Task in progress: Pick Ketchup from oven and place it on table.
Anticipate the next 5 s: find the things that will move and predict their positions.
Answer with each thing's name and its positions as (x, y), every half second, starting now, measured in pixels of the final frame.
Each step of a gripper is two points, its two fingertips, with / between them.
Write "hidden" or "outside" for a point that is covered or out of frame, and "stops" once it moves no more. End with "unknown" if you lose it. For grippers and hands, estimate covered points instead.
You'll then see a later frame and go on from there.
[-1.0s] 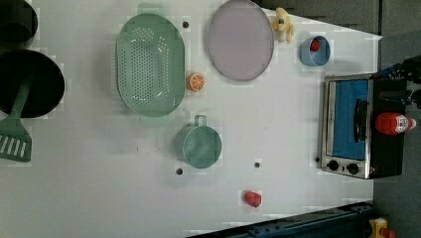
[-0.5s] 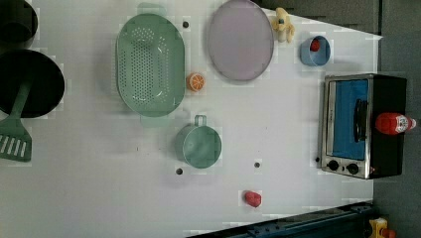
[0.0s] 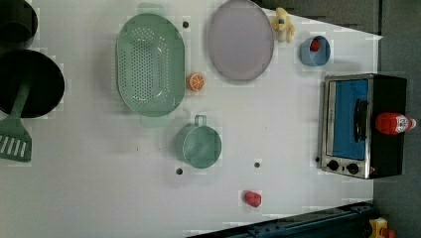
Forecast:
red ketchup bottle: (395, 123) (395, 123) (395, 123) (397, 125) (403, 124) (410, 121) (418, 118) hidden (378, 74) (336, 91) (294, 108)
black robot gripper: outside (416, 114)/(419, 140) (416, 113)/(416, 140) (398, 112)/(399, 141) outside outside outside outside (361, 80)/(378, 80) (320, 98)/(337, 105) (280, 116)/(297, 130)

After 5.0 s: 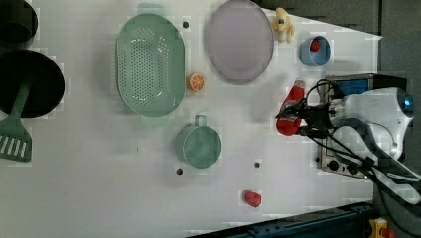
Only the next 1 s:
red ketchup bottle: (291, 110) (274, 116) (275, 115)
black robot gripper: (276, 117)/(294, 132) (277, 105)/(293, 125) (329, 75)/(343, 102)

